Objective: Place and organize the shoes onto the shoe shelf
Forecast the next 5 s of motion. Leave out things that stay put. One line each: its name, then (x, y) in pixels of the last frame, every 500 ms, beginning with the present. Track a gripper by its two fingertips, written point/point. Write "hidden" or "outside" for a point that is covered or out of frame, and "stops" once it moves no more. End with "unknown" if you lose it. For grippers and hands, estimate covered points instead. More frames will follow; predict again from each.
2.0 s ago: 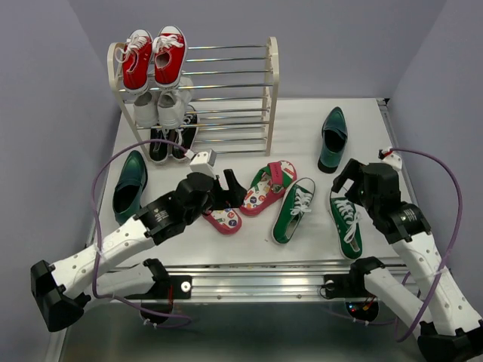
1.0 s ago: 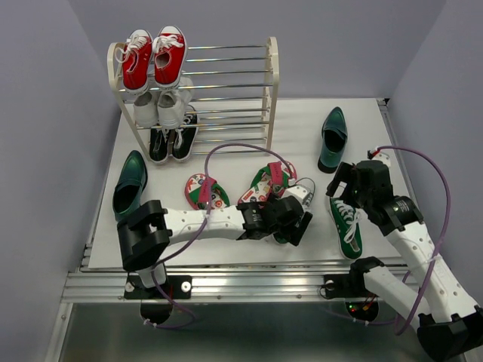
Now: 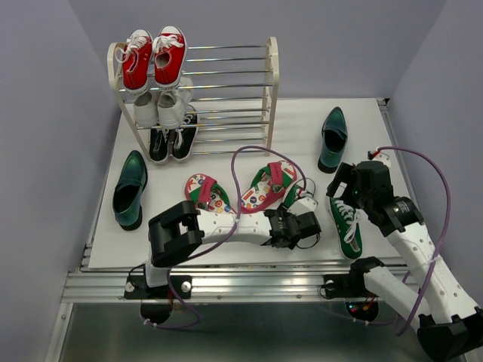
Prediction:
green sneaker: (294, 210) (293, 208) (291, 193) (269, 189) (236, 160) (229, 151) (229, 153) (224, 139) (219, 130) stops
robot's left gripper: (275, 227)/(289, 236) (282, 231)/(283, 231) (283, 218)/(284, 218) (261, 213)/(262, 213) (233, 183)/(234, 184) (229, 174)/(230, 175) (227, 172)/(228, 173) (226, 155)/(227, 156) (222, 144)/(222, 145) stops

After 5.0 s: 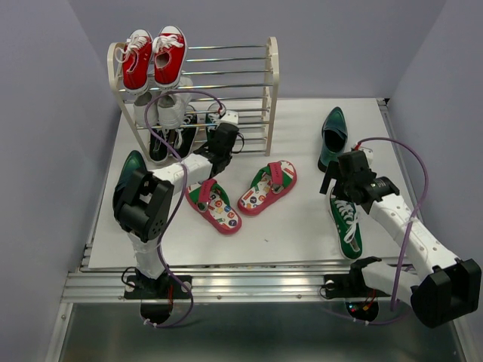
green sneaker: (346, 222) (346, 222) (346, 222) (346, 222) (346, 222) (346, 222) (344, 218) (335, 187) (289, 182) (256, 175) (251, 161)
robot's left gripper: (218, 145)/(219, 145) (211, 140)/(225, 141) (208, 133)/(234, 135) (217, 151)/(243, 153) (215, 152)/(241, 155) (207, 151)/(234, 153) (206, 151)/(232, 153) (202, 153)/(229, 154) (192, 160)/(220, 158) (187, 164)/(215, 160) (183, 166)/(211, 161)
robot's right gripper: (326, 189)/(352, 196) (325, 188)/(351, 195) (329, 189)/(355, 200) (336, 219)/(363, 230) (336, 231)/(363, 241) (341, 237)/(352, 241) (342, 238)/(342, 238) (331, 204)/(331, 204) (288, 200)/(289, 200) (257, 192)/(258, 192) (245, 175)/(245, 175)

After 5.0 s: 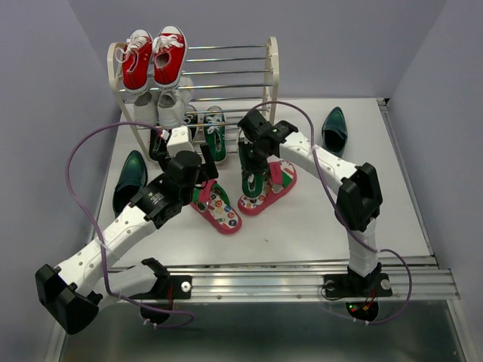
green sneaker: (251, 161) (248, 151) (246, 146) (240, 139) (239, 136) (239, 132) (248, 136) (243, 125) (242, 126) (241, 127) (247, 122)
robot's right gripper: (245, 176)/(246, 176) (242, 163)/(242, 163) (240, 159)/(241, 159) (239, 157)/(239, 157) (240, 152)/(241, 152) (244, 148)/(244, 148) (246, 152)/(247, 152) (244, 141)/(245, 140) (246, 133)/(246, 133) (245, 134)/(245, 134) (249, 123)/(249, 123)

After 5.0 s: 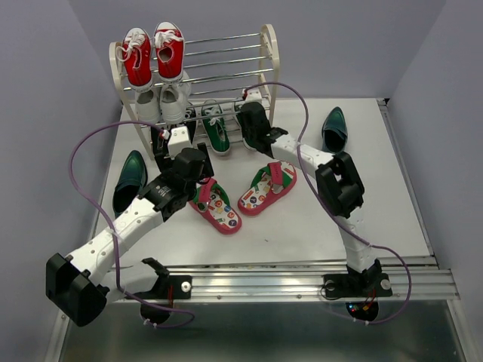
pink patterned flip-flop: (213, 204) (213, 204) (213, 204) (213, 204) (213, 204) (213, 204) (213, 204) (212, 203) (215, 199) (227, 177) (231, 140)
robot's left gripper: (176, 167)/(203, 161) (175, 166)/(202, 160) (174, 166)/(201, 159) (175, 169)/(202, 162) (181, 194)/(205, 182) (205, 230)/(226, 217) (201, 223)/(216, 211) (204, 213)/(205, 212) (208, 198)/(208, 198) (218, 175)/(218, 175) (225, 138)/(225, 138)
robot's right gripper: (249, 123)/(249, 123) (246, 120)/(246, 120) (236, 126)/(244, 122) (229, 127)/(251, 117) (249, 149)/(273, 147) (270, 175)/(295, 175) (273, 175)/(298, 174) (276, 173)/(302, 172) (279, 171)/(304, 170) (284, 167)/(310, 167) (288, 165)/(315, 165)

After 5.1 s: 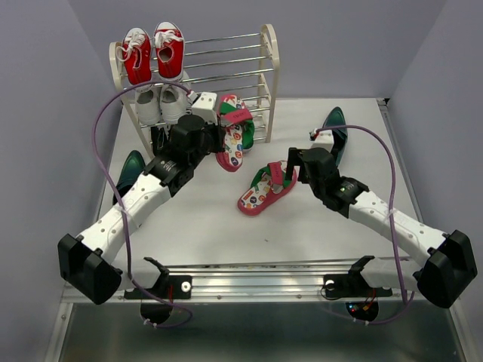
pink patterned flip-flop: (232, 132) (223, 113) (216, 97) (218, 96) (215, 97) stops
pink patterned flip-flop: (267, 188) (267, 188) (267, 188) (267, 188) (267, 188) (267, 188) (267, 188) (267, 188) (266, 183) (265, 176) (244, 146)
robot's left gripper: (224, 131)/(224, 131) (216, 111)/(216, 111) (209, 96)/(209, 96) (211, 92)/(211, 92) (206, 92)/(206, 92) (185, 87)/(210, 88) (204, 100)/(230, 103) (193, 158)/(217, 156) (185, 172)/(209, 167) (182, 172)/(206, 167) (179, 173)/(204, 167)
robot's right gripper: (289, 165)/(316, 165) (288, 164)/(315, 164) (284, 162)/(311, 162) (284, 161)/(311, 161) (284, 161)/(311, 161) (285, 162)/(311, 164) (280, 180)/(305, 184) (263, 191)/(287, 194) (275, 193)/(276, 193) (282, 175)/(283, 175) (262, 135)/(262, 135)

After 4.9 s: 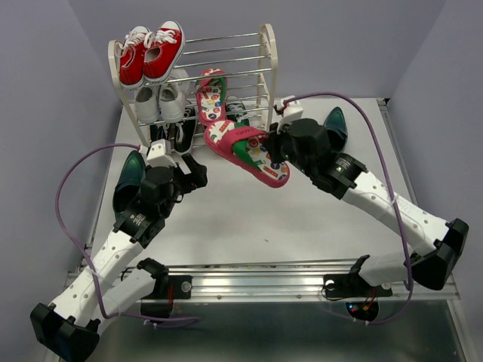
pink patterned flip-flop: (247, 152) (251, 137) (262, 127) (257, 113) (253, 107) (246, 98) (244, 87) (242, 80) (246, 91) stops
robot's left gripper: (180, 173)/(204, 167) (178, 174)/(202, 167) (177, 174)/(201, 167) (177, 174)/(201, 167) (177, 174)/(201, 167) (177, 174)/(201, 167) (177, 174)/(201, 167) (175, 174)/(200, 167) (174, 174)/(199, 166) (171, 178)/(196, 168) (161, 196)/(182, 178)
robot's right gripper: (265, 140)/(266, 140) (264, 131)/(265, 131) (277, 121)/(277, 121) (273, 109)/(273, 109) (269, 102)/(270, 102) (262, 96)/(263, 96) (261, 86)/(261, 86) (258, 81)/(258, 81) (255, 75)/(262, 78) (244, 86)/(269, 93) (245, 100)/(271, 102)

